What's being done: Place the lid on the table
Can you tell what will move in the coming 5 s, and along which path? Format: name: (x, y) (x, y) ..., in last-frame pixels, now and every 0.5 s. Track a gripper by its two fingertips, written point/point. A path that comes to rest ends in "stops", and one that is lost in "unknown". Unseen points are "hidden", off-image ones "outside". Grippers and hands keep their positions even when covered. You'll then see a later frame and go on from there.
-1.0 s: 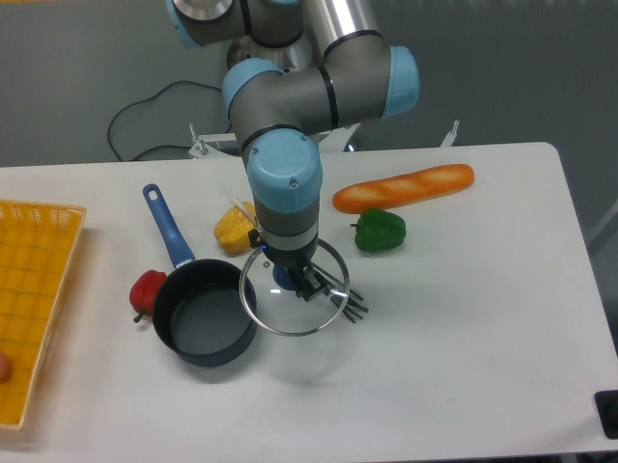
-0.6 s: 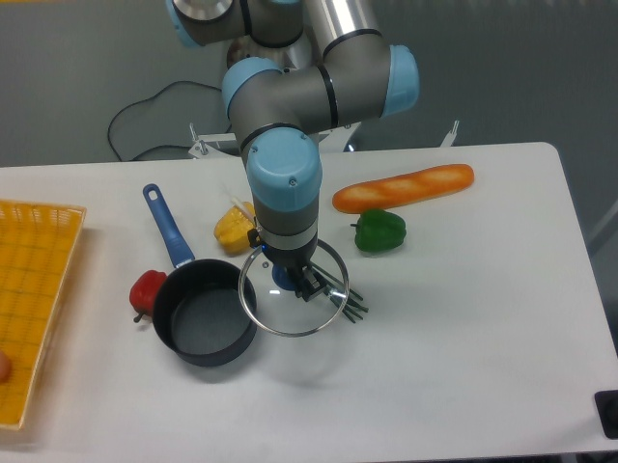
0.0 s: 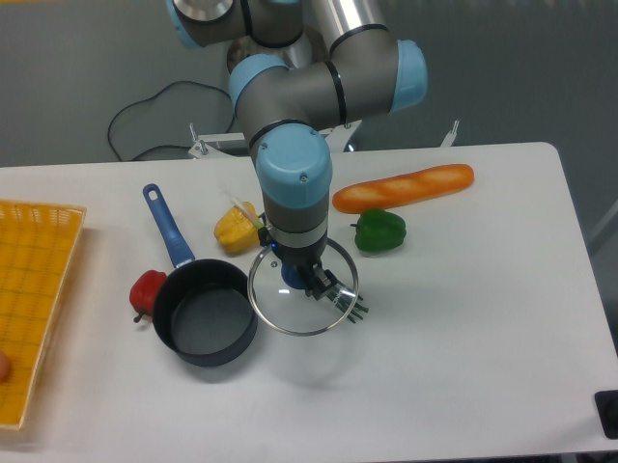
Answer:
glass lid with blue knob: (303, 287) (327, 296) (357, 301) (383, 301) (406, 308) (426, 319) (435, 323) stops
gripper: (305, 290)/(287, 266) (336, 300)/(316, 277) (370, 299)/(346, 279) (397, 295)/(370, 280) (428, 305)/(401, 292) (441, 318)/(415, 303) (450, 321)/(426, 304) (453, 326)/(428, 308) (452, 326)/(427, 308) stops

